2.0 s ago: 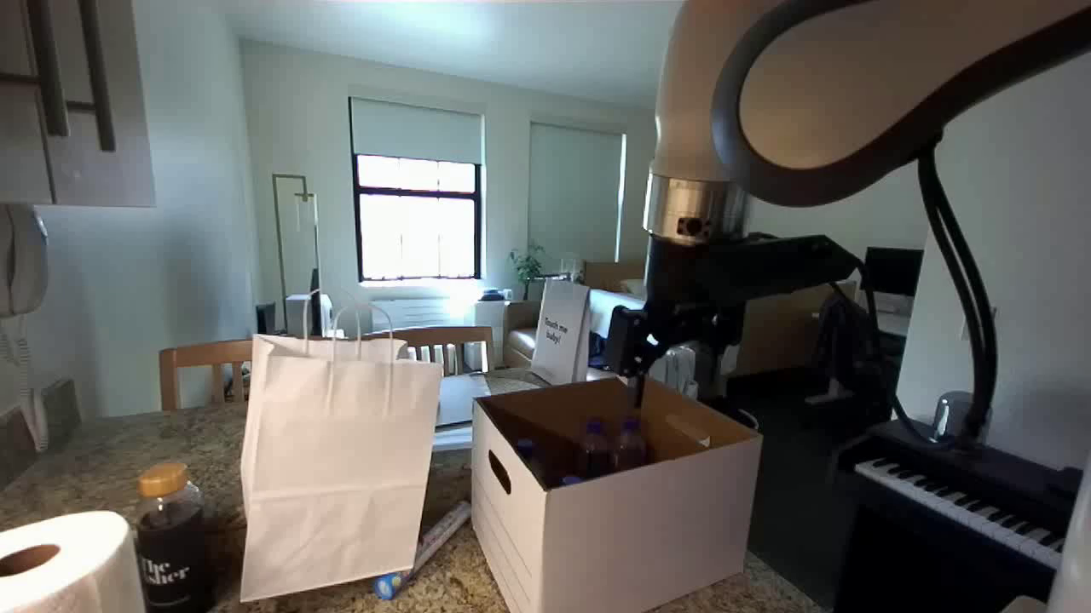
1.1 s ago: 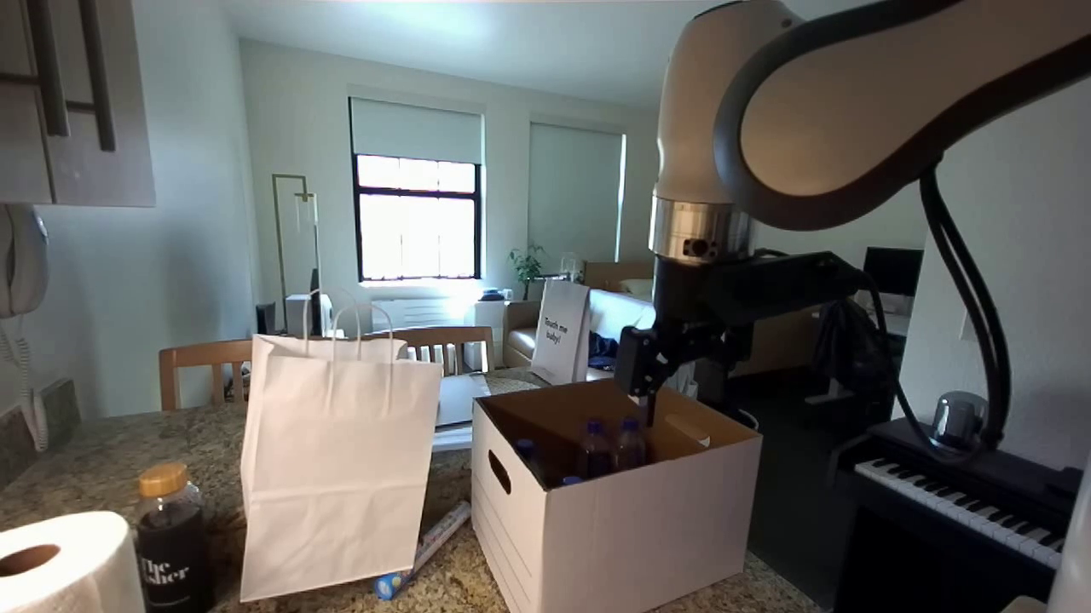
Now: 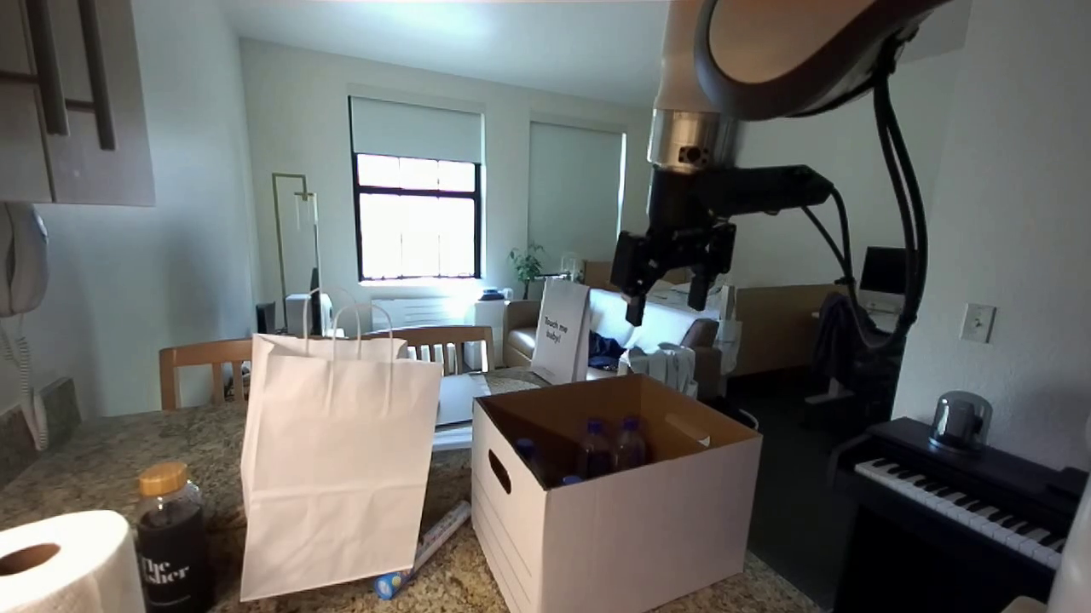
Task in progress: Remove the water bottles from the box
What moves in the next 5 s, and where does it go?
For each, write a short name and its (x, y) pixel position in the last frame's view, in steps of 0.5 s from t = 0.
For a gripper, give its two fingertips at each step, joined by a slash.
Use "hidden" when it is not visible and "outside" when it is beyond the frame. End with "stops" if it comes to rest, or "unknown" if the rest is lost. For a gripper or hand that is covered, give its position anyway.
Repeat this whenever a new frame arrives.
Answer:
gripper: (694, 310)/(636, 324) (703, 281)/(660, 290) (690, 283)/(643, 290) (666, 278)/(617, 275) (664, 278)/(615, 275) (666, 298)/(618, 301) (669, 329)/(624, 338) (665, 347)/(621, 356) (647, 387)/(605, 395) (644, 386)/(603, 394) (639, 401)/(598, 411)

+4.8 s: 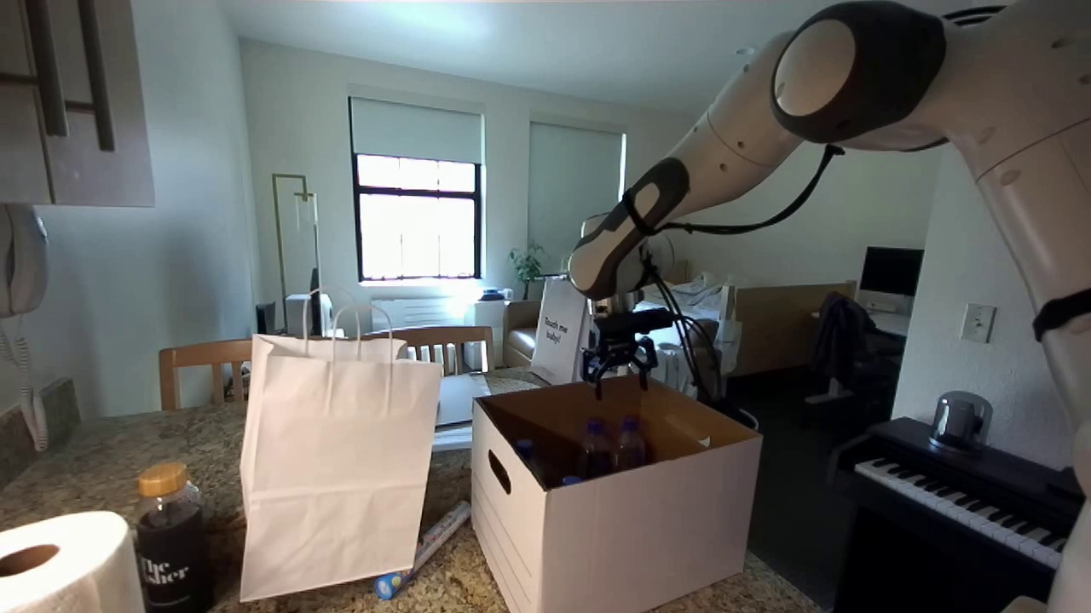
clear water bottle with blue cap: (595, 465) (595, 465) (595, 465) (595, 465) (593, 465) (587, 465) (577, 465) (574, 465) (567, 447) (553, 390) (530, 352)
gripper: (643, 389)/(602, 398) (635, 416)/(596, 427) (630, 418)/(591, 429) (614, 426)/(575, 439) (613, 427)/(579, 437) (594, 430)/(578, 432) (584, 432)/(569, 432) (583, 434)/(568, 434) (577, 422)/(562, 421) (568, 355)/(552, 353) (546, 304)/(529, 305)

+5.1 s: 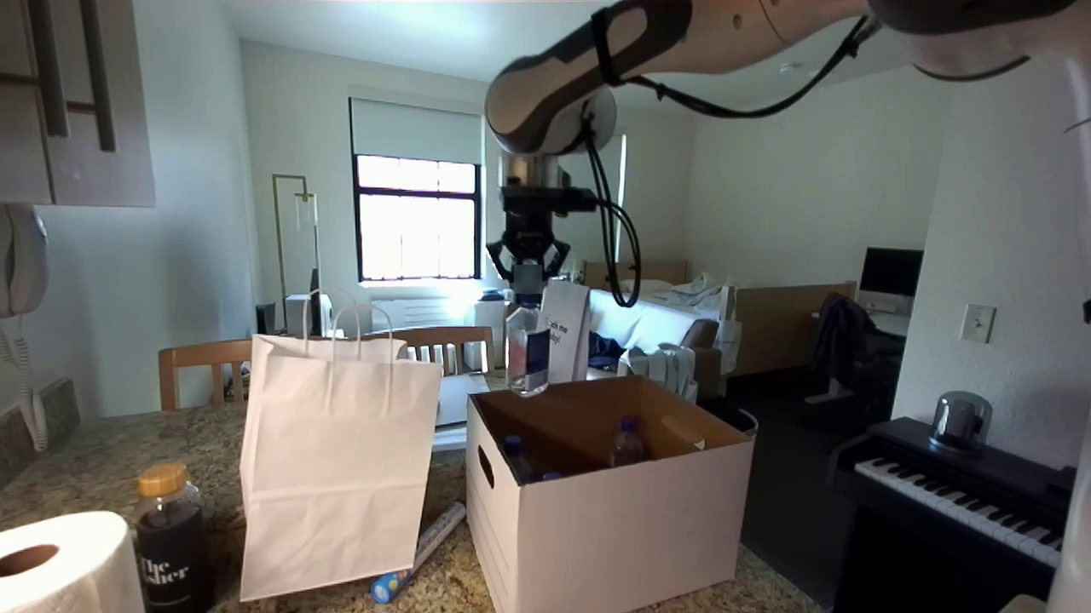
clear water bottle with blue cap: (527, 347) (479, 363) (454, 392) (435, 475) (428, 558) (375, 598) (354, 610) (344, 611) (322, 611) (338, 611) (349, 611)
gripper: (538, 302)/(521, 303) (473, 306)/(453, 314) (456, 328)/(436, 337) (441, 411)/(421, 418) (430, 487)/(410, 497) (375, 530)/(351, 539) (357, 535)/(332, 543) (336, 545)/(310, 558) (315, 557)/(286, 574) (335, 552)/(305, 570) (353, 583)/(324, 597)

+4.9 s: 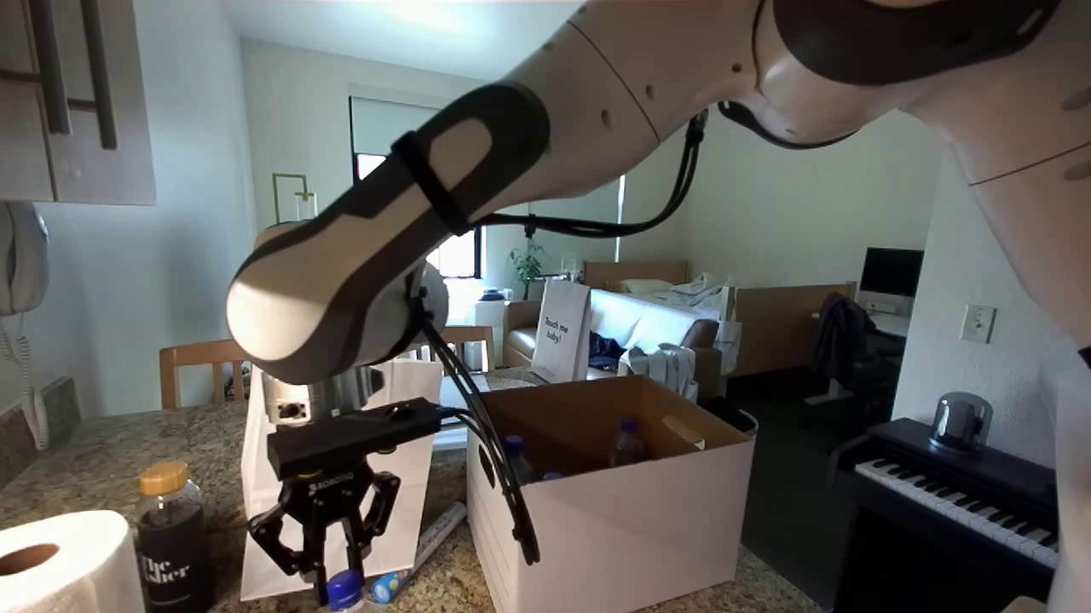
clear water bottle with blue cap: (355, 611) (318, 611) (302, 611) (292, 611) stops
gripper: (356, 582)/(327, 597) (323, 576)/(295, 582) (349, 587)/(293, 603) (394, 462)/(322, 486) (516, 308)/(461, 326) (618, 306)/(571, 317) (631, 373)/(589, 384) (633, 383)/(593, 392) (644, 397)/(607, 409) (636, 406)/(600, 419) (629, 424)/(591, 434)

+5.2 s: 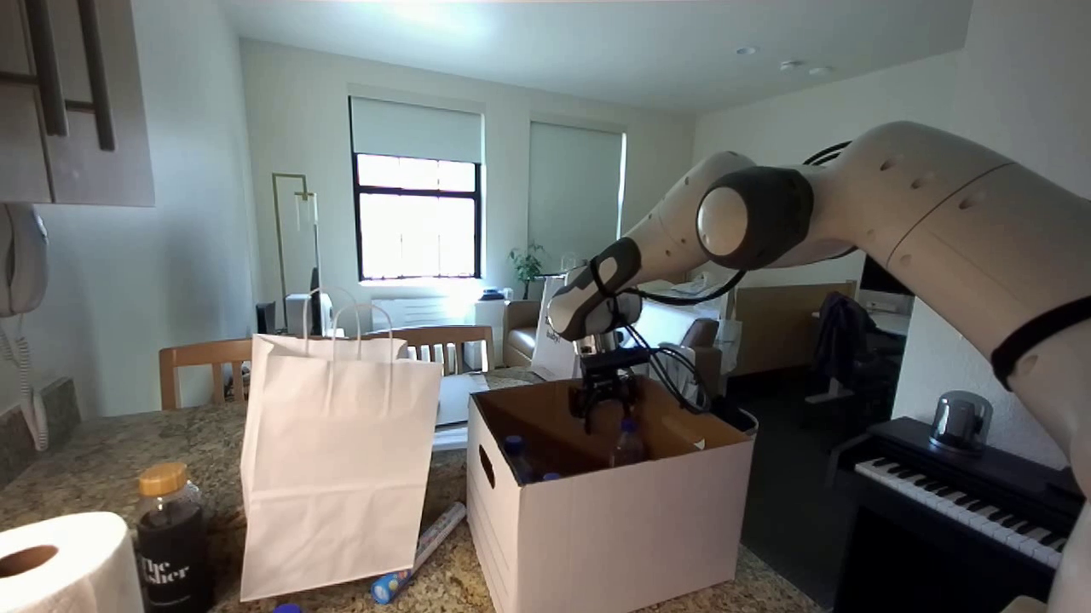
gripper: (628, 423)/(591, 433) (627, 428)/(600, 436) (621, 433)/(612, 435) (620, 432)/(612, 434) (627, 421)/(601, 428) (631, 416)/(595, 429) (625, 411)/(607, 418) (646, 407)/(627, 414) (634, 414)/(595, 423) (638, 422)/(598, 431) (637, 427)/(600, 436)

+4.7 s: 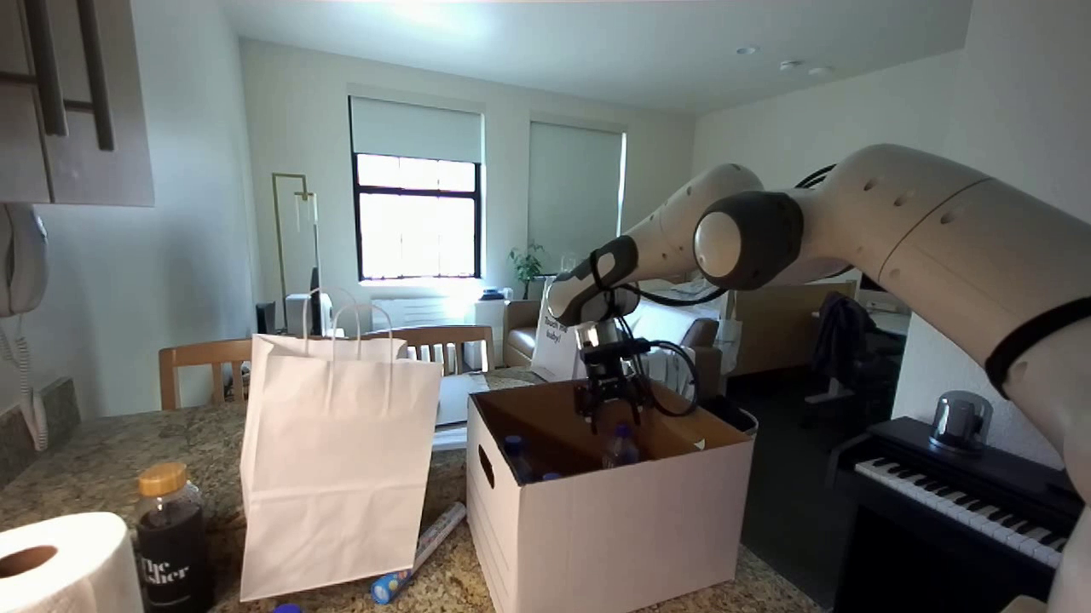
clear water bottle with blue cap: (620, 468) (620, 467) (619, 465) (618, 460) (605, 412) (593, 363) (573, 341) (535, 342) (498, 344) (469, 347) (441, 350)
gripper: (637, 425)/(598, 435) (636, 431)/(607, 439) (629, 434)/(614, 438) (626, 426)/(610, 431) (613, 377)/(596, 381) (602, 325)/(584, 328) (586, 302)/(568, 304) (545, 285)/(525, 287) (506, 302)/(485, 306) (488, 324)/(466, 330) (451, 314)/(427, 321)

